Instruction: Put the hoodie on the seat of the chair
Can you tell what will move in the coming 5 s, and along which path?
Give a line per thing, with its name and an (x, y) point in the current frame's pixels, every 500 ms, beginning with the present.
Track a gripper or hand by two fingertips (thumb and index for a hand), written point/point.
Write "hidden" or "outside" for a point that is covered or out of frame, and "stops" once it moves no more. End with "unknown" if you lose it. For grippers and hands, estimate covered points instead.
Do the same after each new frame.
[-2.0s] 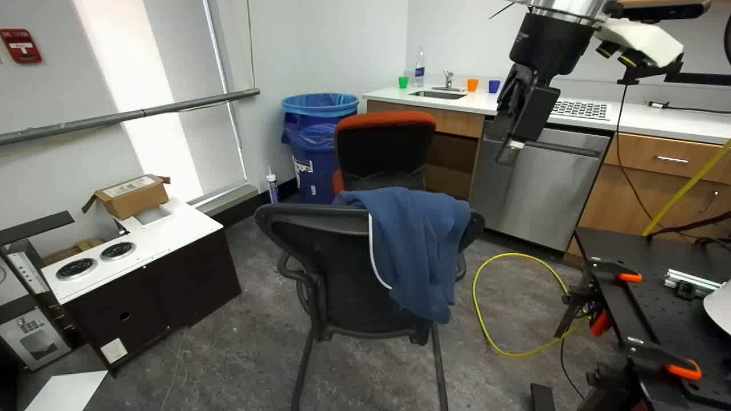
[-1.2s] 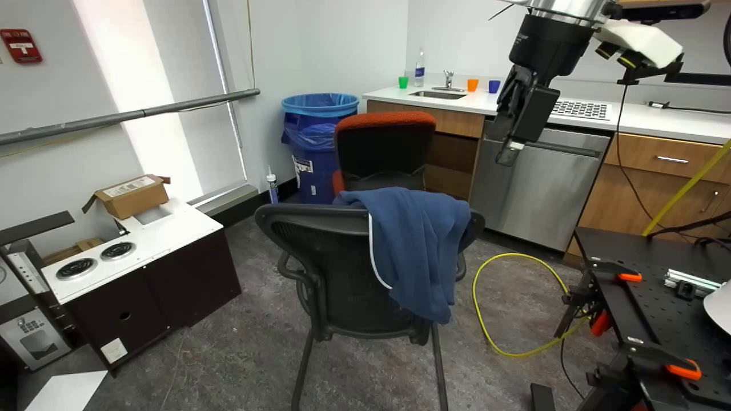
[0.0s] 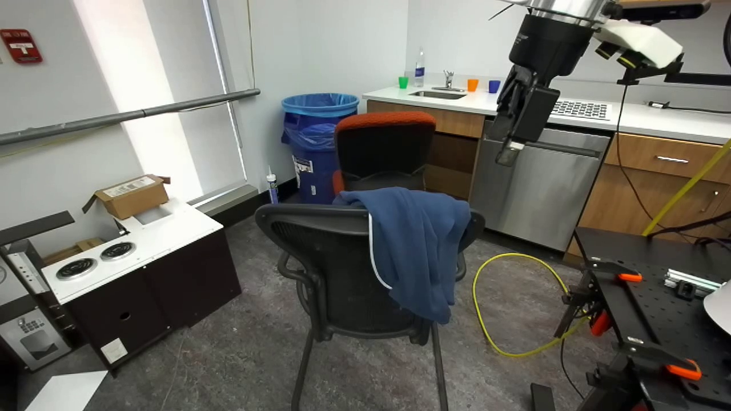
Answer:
gripper: (494, 137)/(501, 161) (494, 137)/(501, 161) (494, 137)/(501, 161) (482, 151)/(489, 177) (444, 175)/(451, 204) (419, 171)/(421, 198) (412, 172)/(411, 197) (404, 185)/(403, 210) (399, 184)/(398, 210) (395, 190)/(393, 208) (389, 199)/(389, 202)

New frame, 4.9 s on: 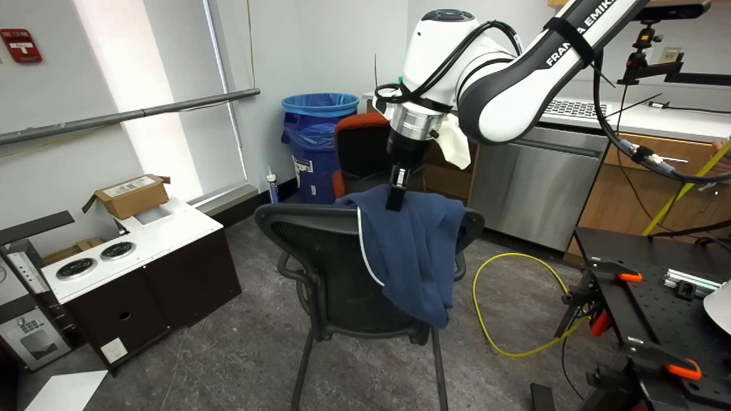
human hand: (725, 142)/(714, 147) outside outside outside outside outside outside outside (730, 119)/(722, 122) (728, 123)/(717, 127) (722, 124)/(709, 129)
gripper: (390, 197)/(389, 203) (388, 201)/(388, 201) (378, 197)/(378, 197) (375, 203)/(375, 203) (392, 220)/(392, 220) (416, 241)/(416, 241) (421, 236)/(428, 246) (423, 226)/(442, 253) (397, 192)/(406, 220) (384, 178)/(383, 204) (377, 184)/(374, 209)

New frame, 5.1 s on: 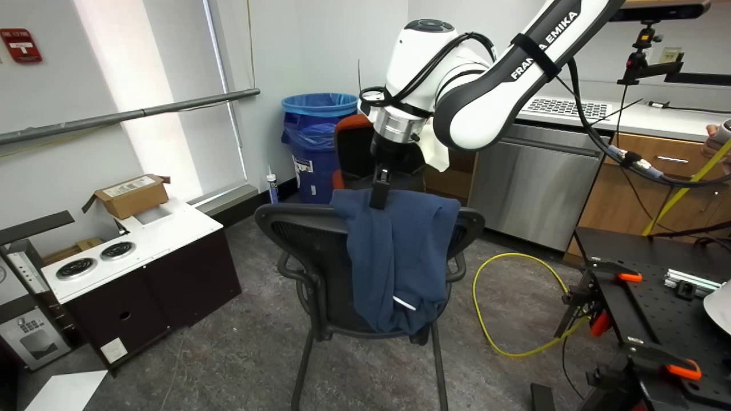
navy blue hoodie: (396, 256) (394, 256) (393, 256) (393, 254) (394, 257) (398, 266) (398, 284) stops
gripper: (375, 187)/(372, 207) (369, 196)/(368, 203) (367, 201)/(367, 201) (365, 206)/(365, 206) (375, 224)/(375, 224) (395, 253)/(395, 253) (420, 248)/(431, 262) (421, 232)/(444, 261) (404, 201)/(420, 228) (399, 157)/(402, 177) (413, 153)/(408, 171)

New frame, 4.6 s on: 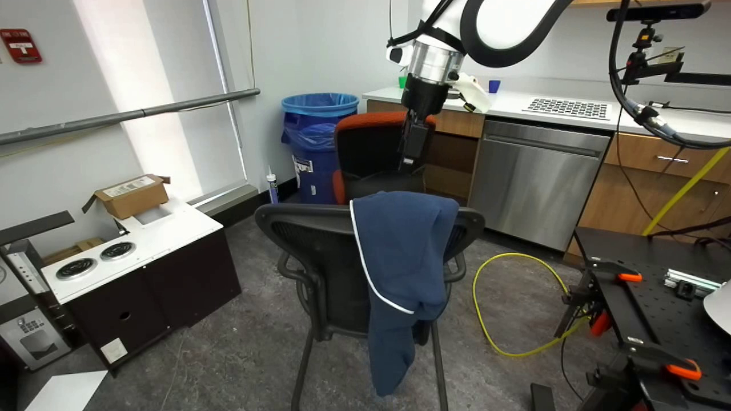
human hand: outside outside (705, 122)/(686, 127) (689, 117)/(670, 123) (699, 130)/(680, 137) outside outside outside outside outside outside
gripper: (403, 153)/(403, 172) (415, 156)/(409, 175) (416, 174)/(406, 192) (403, 180)/(392, 198) (391, 181)/(379, 200) (391, 196)/(381, 217) (395, 194)/(386, 216) (403, 192)/(394, 213) (405, 182)/(388, 200) (415, 175)/(393, 193) (419, 190)/(397, 211)

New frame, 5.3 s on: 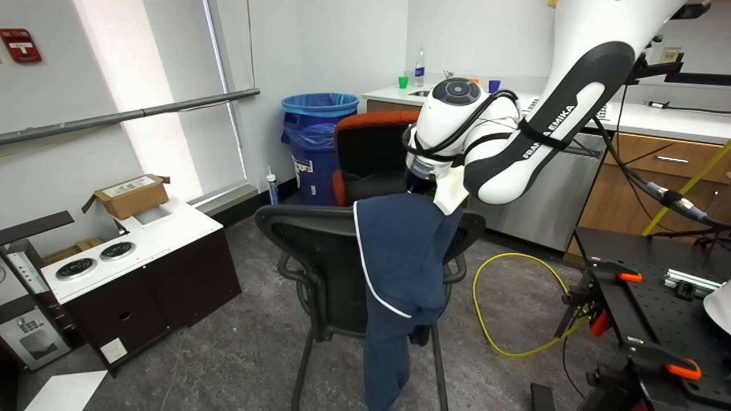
white VR controller: hidden hidden hidden hidden hidden (714, 167) (703, 159) (700, 159) (696, 167) (700, 149) (704, 145)
human hand: outside outside outside outside outside (710, 158)/(691, 162) (696, 149)/(677, 154) (693, 150)/(673, 155) (689, 158)/(669, 161) (691, 140)/(673, 143) (696, 138)/(677, 141)
gripper: (418, 195)/(398, 216) (411, 205)/(399, 220) (413, 206)/(400, 224) (414, 207)/(402, 224) (413, 205)/(402, 223) (412, 203)/(400, 221) (401, 203)/(389, 222) (388, 202)/(375, 221) (386, 204)/(373, 224) (384, 203)/(371, 223) (364, 196)/(350, 216)

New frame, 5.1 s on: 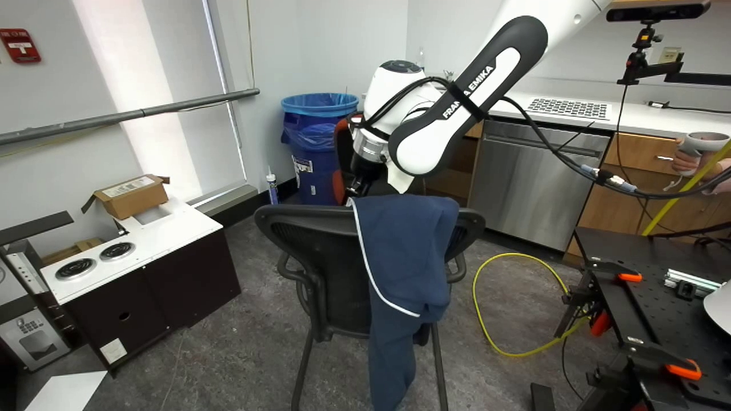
navy blue hoodie: (403, 285) (403, 285) (407, 285) (421, 284) (434, 284) (437, 284) (438, 285) (438, 285) (436, 278) (432, 263) (428, 248)
gripper: (362, 195)/(347, 215) (366, 200)/(350, 220) (384, 203)/(367, 222) (406, 195)/(391, 216) (421, 195)/(403, 215) (429, 199)/(410, 218) (434, 204)/(417, 220) (428, 213)/(422, 219) (425, 209)/(422, 212) (416, 179)/(414, 182) (396, 140)/(394, 142)

